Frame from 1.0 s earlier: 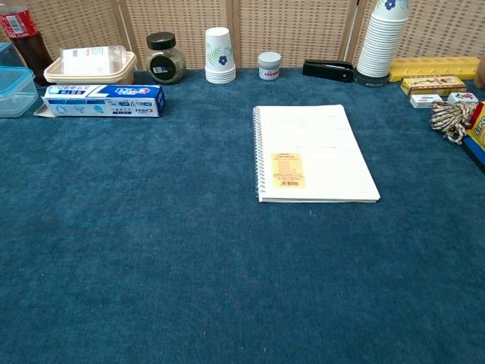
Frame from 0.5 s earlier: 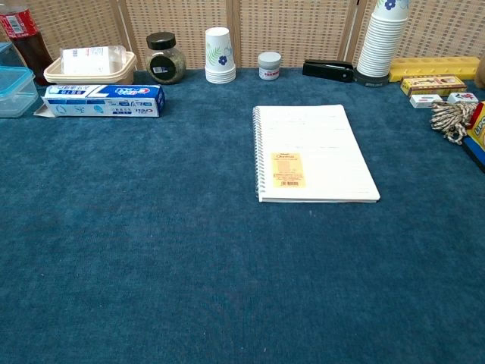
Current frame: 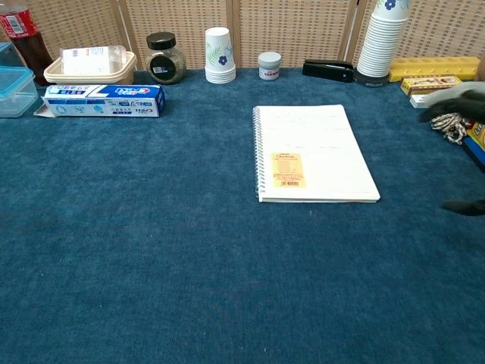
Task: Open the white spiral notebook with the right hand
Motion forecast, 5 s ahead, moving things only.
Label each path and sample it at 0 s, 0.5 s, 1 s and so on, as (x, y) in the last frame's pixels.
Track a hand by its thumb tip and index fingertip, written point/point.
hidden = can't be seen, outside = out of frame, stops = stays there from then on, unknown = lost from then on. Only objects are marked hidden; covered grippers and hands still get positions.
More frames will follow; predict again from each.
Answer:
white spiral notebook: (309, 155) (309, 155) (309, 155) (309, 155) (297, 149) (277, 136) (268, 130) (265, 125) (250, 121) (221, 123) (221, 123)
silver five-fingered robot hand: (443, 205)/(420, 119) (380, 205)/(358, 136) (378, 202)/(358, 136) (381, 205)/(360, 139) (356, 195)/(333, 128) (321, 155)/(307, 85) (298, 147)/(287, 77) (257, 124)/(242, 51) (185, 93)/(161, 5) (159, 123)/(135, 42) (188, 142)/(158, 62)

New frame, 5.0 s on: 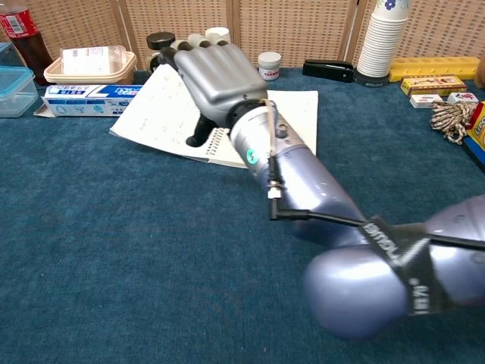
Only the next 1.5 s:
silver five-fingered robot hand: (188, 142)/(158, 62) (293, 134)/(268, 52) (374, 144)/(349, 57) (483, 190)/(464, 97)

